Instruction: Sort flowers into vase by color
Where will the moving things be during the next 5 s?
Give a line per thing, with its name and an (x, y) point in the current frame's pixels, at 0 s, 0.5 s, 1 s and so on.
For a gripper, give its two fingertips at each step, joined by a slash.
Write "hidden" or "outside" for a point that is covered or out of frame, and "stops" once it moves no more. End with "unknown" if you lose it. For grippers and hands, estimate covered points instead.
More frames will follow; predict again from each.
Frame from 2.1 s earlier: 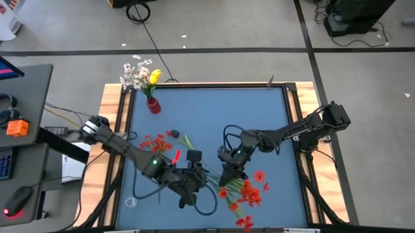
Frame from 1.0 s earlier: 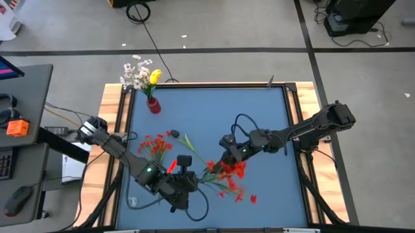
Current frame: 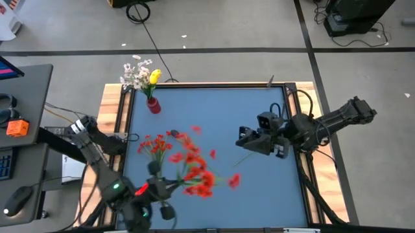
large red poppy bouquet: (192, 172) (156, 177) (126, 177) (125, 159) (119, 150) (108, 155) (97, 160) (82, 172) (84, 172) (100, 179) (108, 184)
robot's left gripper: (184, 180)/(184, 180) (150, 187)/(150, 187) (136, 195)/(136, 196) (137, 174)/(137, 174) (132, 161)/(132, 161) (117, 182)/(117, 182) (114, 185)/(114, 185) (106, 185)/(106, 185) (106, 185)/(106, 185) (115, 196)/(115, 196) (121, 197)/(121, 197)
robot's right gripper: (244, 147)/(237, 144) (228, 154)/(224, 151) (214, 161)/(213, 160) (215, 163)/(213, 162) (210, 154)/(208, 154) (200, 159)/(199, 159) (190, 166)/(190, 166) (188, 171)/(186, 168) (186, 169)/(186, 165) (186, 169)/(186, 166) (187, 175)/(187, 172)

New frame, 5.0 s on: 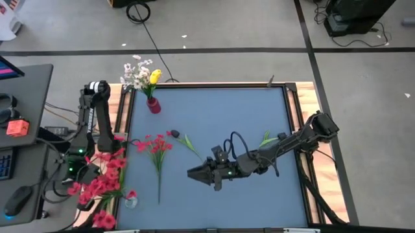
large red poppy bouquet: (108, 184) (114, 186) (121, 193) (122, 194) (121, 195) (121, 196) (122, 195) stops
robot's left gripper: (121, 197)/(121, 197) (125, 195)/(124, 197) (124, 197)/(119, 204) (120, 198)/(113, 206) (113, 197)/(105, 205) (106, 198)/(98, 205) (108, 176)/(102, 183) (109, 160)/(108, 166) (115, 163)/(116, 166) (144, 163)/(144, 166) (174, 143)/(176, 146)
robot's right gripper: (187, 175)/(187, 172) (189, 179)/(188, 176) (189, 181)/(189, 178) (190, 183)/(190, 180) (193, 185)/(196, 184) (194, 186)/(196, 185) (205, 187)/(210, 186) (223, 177)/(228, 175) (251, 162)/(257, 159) (258, 168)/(263, 164) (263, 152)/(261, 146)

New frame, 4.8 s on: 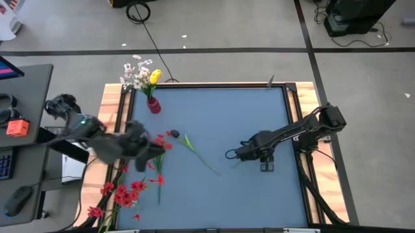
black tulip: (261, 147) (261, 147) (261, 147) (262, 147) (259, 150) (253, 154) (246, 158) (239, 160) (233, 161) (229, 162) (223, 160)
robot's left gripper: (163, 147)/(165, 151) (180, 141)/(183, 145) (180, 141)/(183, 146) (178, 141)/(181, 145) (178, 140)/(180, 145) (178, 140)/(180, 145) (179, 142)/(182, 147) (183, 143)/(185, 148) (188, 145)/(191, 154) (194, 144)/(195, 154) (198, 145)/(198, 155)
robot's right gripper: (269, 158)/(269, 152) (267, 150)/(264, 145) (262, 149)/(259, 144) (259, 149)/(259, 148) (254, 151)/(254, 151) (244, 153)/(244, 153) (238, 153)/(238, 153) (231, 156)/(231, 155) (224, 156)/(224, 156) (222, 157)/(223, 157) (215, 153)/(215, 154)

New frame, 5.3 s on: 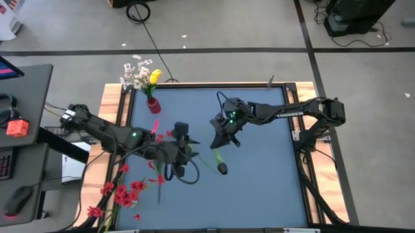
black tulip: (217, 155) (210, 149) (211, 151) (214, 150) (215, 146) (206, 131) (198, 117) (193, 106) (199, 111) (202, 111) (202, 116)
robot's left gripper: (200, 142)/(199, 152) (199, 131)/(198, 139) (204, 136)/(203, 141) (204, 140)/(204, 141) (204, 139)/(204, 139) (194, 132)/(194, 132) (190, 122)/(190, 122) (198, 122)/(198, 122) (202, 125)/(202, 125) (205, 128)/(205, 128) (204, 128)/(205, 131)
robot's right gripper: (211, 149)/(212, 149) (203, 142)/(203, 143) (203, 143)/(203, 143) (205, 145)/(205, 145) (202, 137)/(203, 140) (203, 120)/(202, 122) (211, 110)/(207, 107) (204, 123)/(201, 116) (202, 120)/(201, 116) (202, 122)/(201, 119) (202, 125)/(202, 124)

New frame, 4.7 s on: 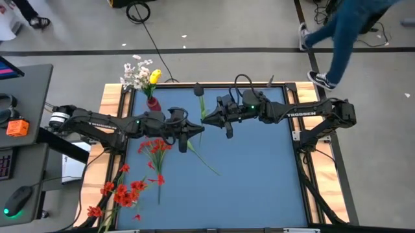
black tulip: (202, 112) (202, 119) (202, 120) (195, 124) (188, 128) (182, 131) (155, 141) (128, 150) (115, 158) (113, 164) (116, 171)
robot's left gripper: (204, 129)/(204, 130) (204, 128)/(205, 133) (203, 133)/(203, 133) (192, 138)/(192, 138) (192, 137)/(192, 137) (183, 135)/(183, 135) (163, 140)/(163, 140) (135, 159)/(135, 159) (125, 172)/(125, 172) (115, 179)/(115, 179) (117, 189)/(117, 189)
robot's right gripper: (201, 120)/(201, 119) (202, 128)/(202, 128) (202, 128)/(201, 126) (209, 123)/(208, 120) (218, 121)/(217, 118) (217, 130)/(217, 127) (209, 135)/(211, 134) (200, 150)/(201, 150) (207, 157)/(208, 157) (210, 160)/(211, 160) (207, 160)/(208, 161)

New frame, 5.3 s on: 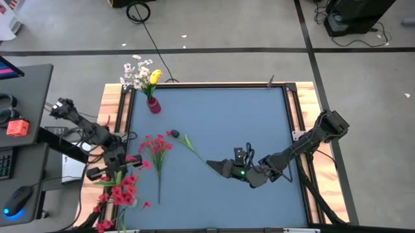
black tulip: (119, 175) (118, 176) (117, 176) (114, 178) (112, 182) (113, 193) (114, 187) (116, 184) (119, 183) (123, 183) (127, 183)
robot's left gripper: (121, 191)/(121, 191) (124, 192)/(119, 193) (118, 193)/(111, 195) (114, 199)/(106, 200) (112, 199)/(104, 201) (116, 201)/(109, 203) (113, 198)/(107, 199) (109, 198)/(108, 198) (106, 198)/(106, 198) (115, 191)/(112, 193) (124, 188)/(114, 193)
robot's right gripper: (207, 162)/(208, 162) (206, 165)/(207, 165) (205, 169)/(206, 169) (202, 169)/(204, 170) (199, 166)/(200, 166) (198, 167)/(200, 167) (198, 168)/(200, 167) (198, 168)/(200, 168) (198, 168)/(200, 168) (197, 166)/(199, 165) (196, 164)/(198, 164)

